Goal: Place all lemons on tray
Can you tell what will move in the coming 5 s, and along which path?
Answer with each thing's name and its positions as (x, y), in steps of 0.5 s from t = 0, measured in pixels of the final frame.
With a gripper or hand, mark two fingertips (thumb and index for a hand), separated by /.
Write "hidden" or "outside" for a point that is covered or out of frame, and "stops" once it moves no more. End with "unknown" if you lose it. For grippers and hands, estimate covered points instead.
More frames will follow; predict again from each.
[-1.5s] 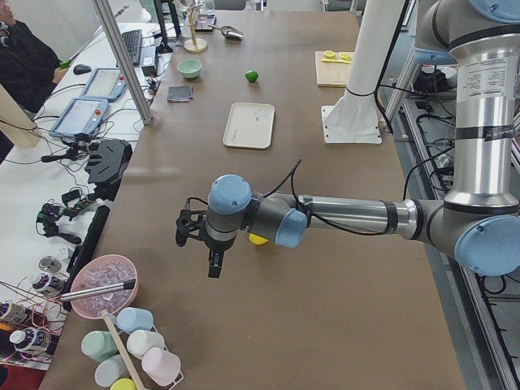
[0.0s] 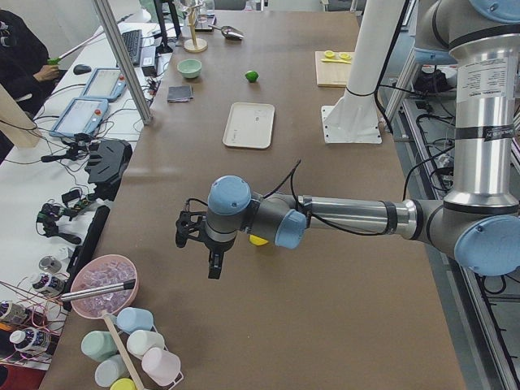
hand on the left: (54, 67)/(58, 70) (46, 67)/(52, 70) (39, 68)/(46, 71) (39, 69)/(46, 71) (39, 68)/(46, 70) (32, 70)/(38, 73) (20, 73)/(25, 77) (8, 77)/(11, 82) (9, 82)/(13, 88) (21, 83)/(26, 88) (37, 81)/(44, 85)
hand on the right: (60, 71)/(67, 71) (56, 74)/(60, 79) (52, 78)/(54, 87) (51, 79)/(54, 88) (51, 80)/(54, 89) (52, 78)/(56, 85) (54, 75)/(60, 80) (56, 73)/(64, 74) stops
robot's left gripper: (213, 273)/(216, 244) (212, 273)/(216, 244) (213, 272)/(217, 243) (217, 271)/(220, 242) (216, 258)/(219, 229) (215, 242)/(221, 214) (210, 227)/(214, 199) (205, 222)/(205, 195) (218, 220)/(214, 196) (244, 225)/(236, 204) (255, 229)/(246, 210)
robot's right gripper: (267, 8)/(268, 2) (267, 8)/(268, 2) (267, 9)/(268, 3) (266, 9)/(267, 3) (264, 8)/(265, 3) (258, 9)/(257, 5) (254, 18)/(252, 14) (250, 29)/(249, 24) (247, 45)/(247, 40) (247, 52)/(248, 46) (249, 59)/(251, 52)

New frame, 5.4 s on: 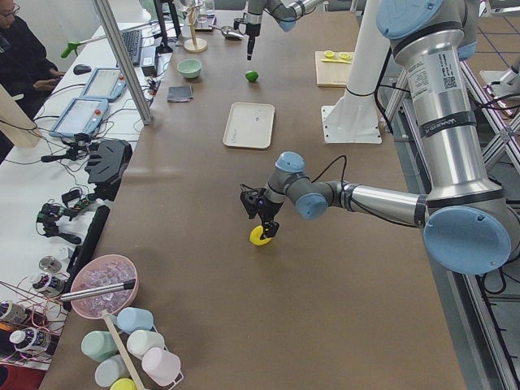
yellow lemon: (261, 235) (261, 235) (260, 229) (259, 222) (254, 212) (243, 199) (237, 178) (234, 149) (238, 134) (247, 130) (249, 132)
green lime: (252, 76) (252, 76) (252, 76) (252, 76) (252, 76) (252, 76) (249, 76) (242, 74) (238, 78) (238, 87) (245, 97)
robot's left gripper: (261, 239)/(251, 220) (265, 243)/(255, 224) (262, 243)/(253, 225) (260, 235)/(253, 220) (260, 220)/(253, 206) (246, 207)/(241, 192) (236, 189)/(231, 175) (230, 158)/(228, 145) (240, 138)/(239, 125) (247, 137)/(246, 126) (248, 141)/(247, 127)
robot's right gripper: (249, 62)/(250, 55) (249, 64)/(250, 58) (249, 66)/(251, 60) (249, 70)/(251, 63) (251, 75)/(252, 67) (251, 81)/(252, 73) (249, 81)/(249, 76) (241, 79)/(242, 74) (235, 82)/(236, 78) (237, 92)/(238, 89) (244, 103)/(244, 99)

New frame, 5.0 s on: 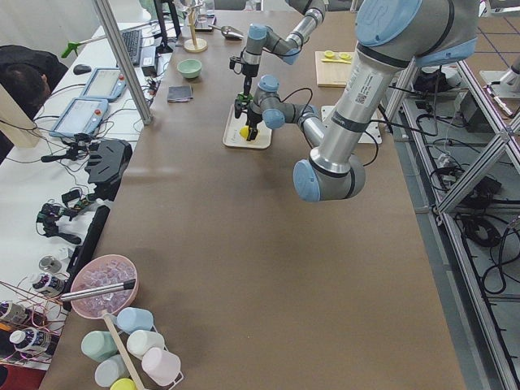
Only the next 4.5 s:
green lime: (245, 97) hidden hidden hidden (252, 108) stops
robot's left gripper: (248, 141)/(247, 127) (241, 136)/(242, 121) (228, 133)/(229, 116) (218, 133)/(222, 116) (211, 146)/(220, 131) (207, 162)/(217, 146) (211, 179)/(220, 162) (208, 213)/(220, 193) (213, 253)/(224, 227) (229, 269)/(237, 242)
robot's right gripper: (243, 103)/(244, 98) (248, 109)/(248, 104) (250, 112)/(251, 106) (241, 101)/(243, 95) (235, 79)/(235, 72) (232, 62)/(231, 54) (237, 42)/(235, 35) (249, 26)/(246, 20) (260, 12)/(257, 6) (267, 3)/outside

